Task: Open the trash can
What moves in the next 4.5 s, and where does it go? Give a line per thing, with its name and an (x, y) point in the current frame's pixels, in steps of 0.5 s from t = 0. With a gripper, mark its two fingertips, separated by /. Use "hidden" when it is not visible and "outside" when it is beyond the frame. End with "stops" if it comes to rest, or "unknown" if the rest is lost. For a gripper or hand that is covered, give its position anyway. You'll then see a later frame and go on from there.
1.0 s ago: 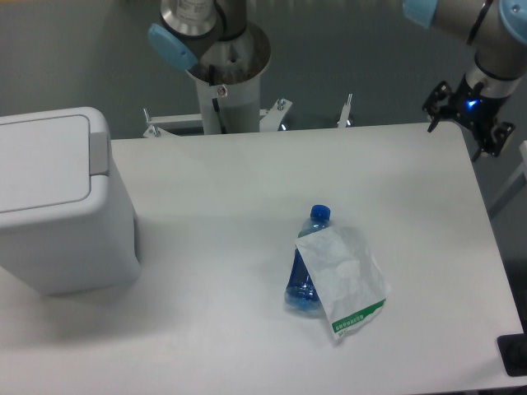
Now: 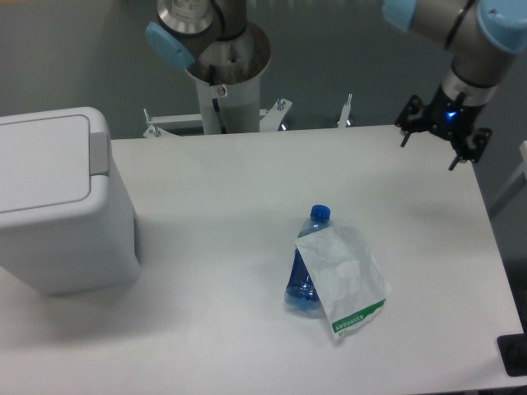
gripper: (453, 159)/(408, 140) (406, 164)/(357, 150) (320, 181)/(266, 171) (245, 191)/(189, 177) (176, 178)/(118, 159) (171, 178)/(115, 159) (163, 187)/(108, 168) (165, 192)/(109, 173) (216, 187)/(155, 172) (367, 190)/(308, 183)

